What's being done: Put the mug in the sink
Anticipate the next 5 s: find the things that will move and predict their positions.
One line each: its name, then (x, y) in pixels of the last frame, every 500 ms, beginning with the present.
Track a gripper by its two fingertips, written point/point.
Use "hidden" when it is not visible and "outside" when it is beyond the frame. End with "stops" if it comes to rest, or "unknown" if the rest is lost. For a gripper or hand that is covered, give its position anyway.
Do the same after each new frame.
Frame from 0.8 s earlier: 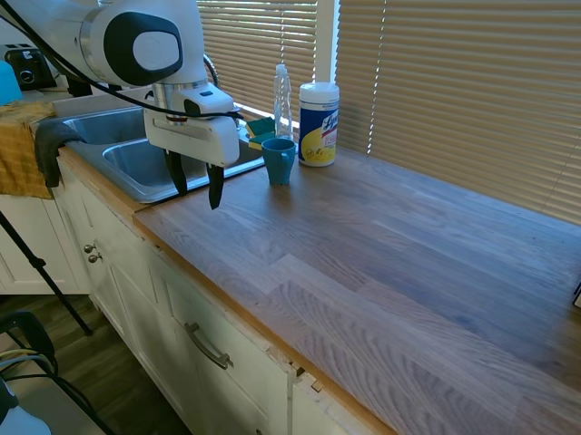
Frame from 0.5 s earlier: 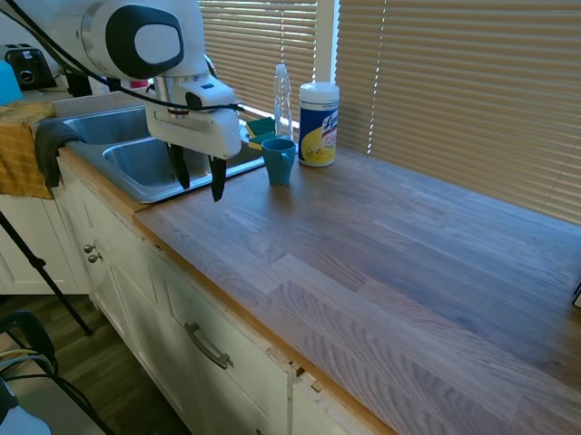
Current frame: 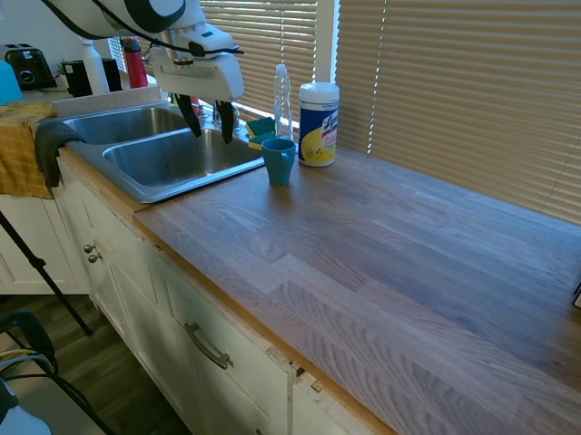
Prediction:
teal mug: (279, 160) (279, 160) (279, 160) (279, 160) (279, 160) (272, 154) (263, 145) (213, 133) (206, 149) (214, 167) hidden
gripper: (229, 143)/(200, 136) (262, 128)/(237, 122) (276, 141)/(253, 134) (279, 151)/(257, 145) (277, 156)/(263, 152) (275, 157)/(269, 155) (261, 144)/(260, 144) (203, 123)/(203, 123) (190, 146)/(189, 146) (211, 168)/(211, 168) (210, 181)/(210, 181)

